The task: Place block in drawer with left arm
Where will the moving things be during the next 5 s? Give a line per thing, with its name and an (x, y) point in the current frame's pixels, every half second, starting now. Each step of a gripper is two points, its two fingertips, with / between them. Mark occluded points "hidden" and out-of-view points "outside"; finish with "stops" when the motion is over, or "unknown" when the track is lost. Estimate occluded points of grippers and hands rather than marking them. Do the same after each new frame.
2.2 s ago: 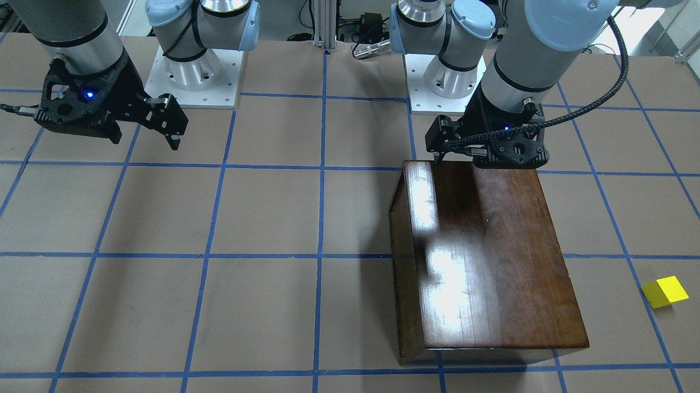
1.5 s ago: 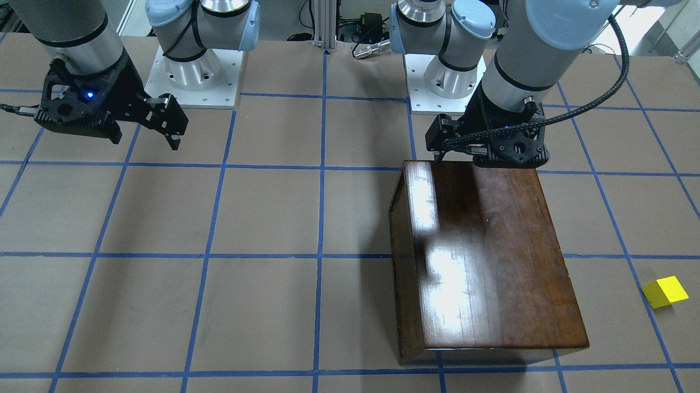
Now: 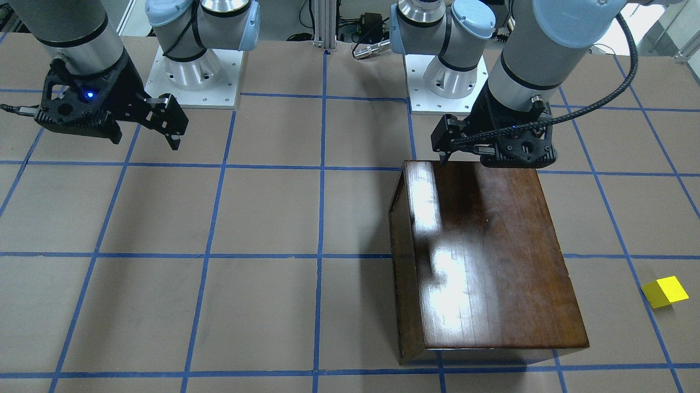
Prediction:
robot's left gripper: (496, 161)/(445, 161) (553, 174)/(504, 175) (625, 185)/(575, 181) (653, 212)/(612, 203) (623, 242)/(589, 232) (600, 256)/(568, 244) (588, 263)/(558, 250) (581, 266)/(552, 254) (579, 271)/(550, 259) (588, 273)/(556, 260) (595, 274)/(563, 259)

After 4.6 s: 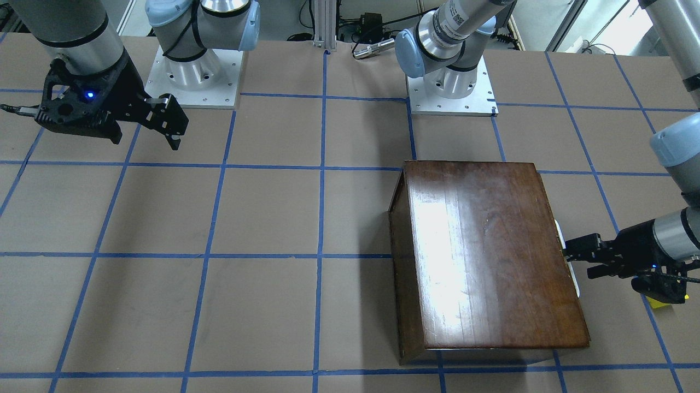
wooden drawer: (492, 259) (495, 259) (499, 259) (502, 259) (508, 259) (515, 259) (525, 259) (535, 259) (542, 259) stops
robot's left gripper: (590, 273)/(558, 260) (596, 274)/(563, 259) (598, 273)/(566, 257) (601, 274)/(568, 257) (609, 281)/(575, 263) (622, 281)/(588, 262) (632, 283)/(597, 264) (642, 283)/(606, 263) (645, 284)/(609, 264) (648, 285)/(612, 265) (650, 277)/(613, 257)

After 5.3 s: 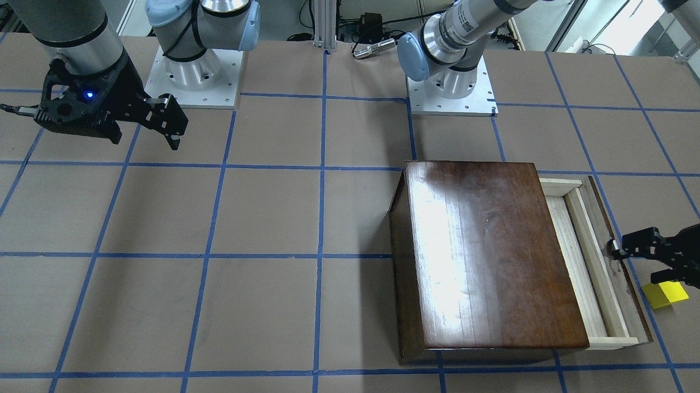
yellow block: (664, 291) (664, 291) (664, 291) (664, 291) (665, 291) (668, 291) (669, 289) (662, 281) (655, 273) (640, 270) (618, 270)
robot's left gripper: (664, 267)/(626, 247) outside/(675, 243) outside/(678, 269) outside/(668, 290) (694, 290)/(658, 293) (684, 292)/(653, 294) (687, 293)/(665, 293) outside outside/(674, 268) (633, 269)/(606, 264) (610, 269)/(586, 264)

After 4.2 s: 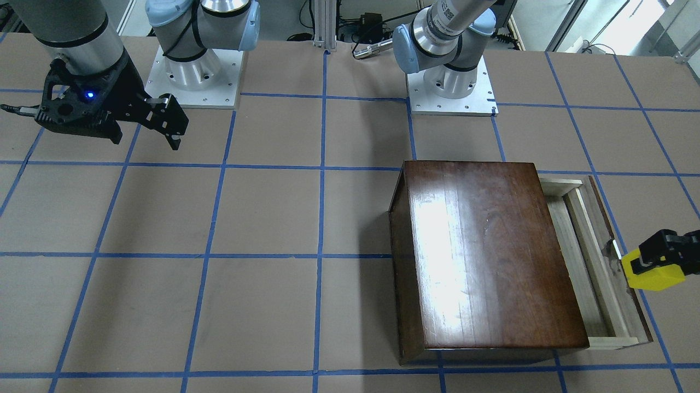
yellow block: (652, 270) (630, 270) (608, 270) (586, 271) stops
robot's left gripper: (666, 273)/(637, 268) (620, 267)/(594, 262) (603, 270)/(579, 266) (592, 274)/(570, 270) (609, 274)/(569, 267) (629, 267)/(585, 261) (644, 251)/(596, 247) (598, 231)/(545, 230) (522, 207)/(471, 208) (499, 184)/(450, 183) (501, 175)/(451, 174)

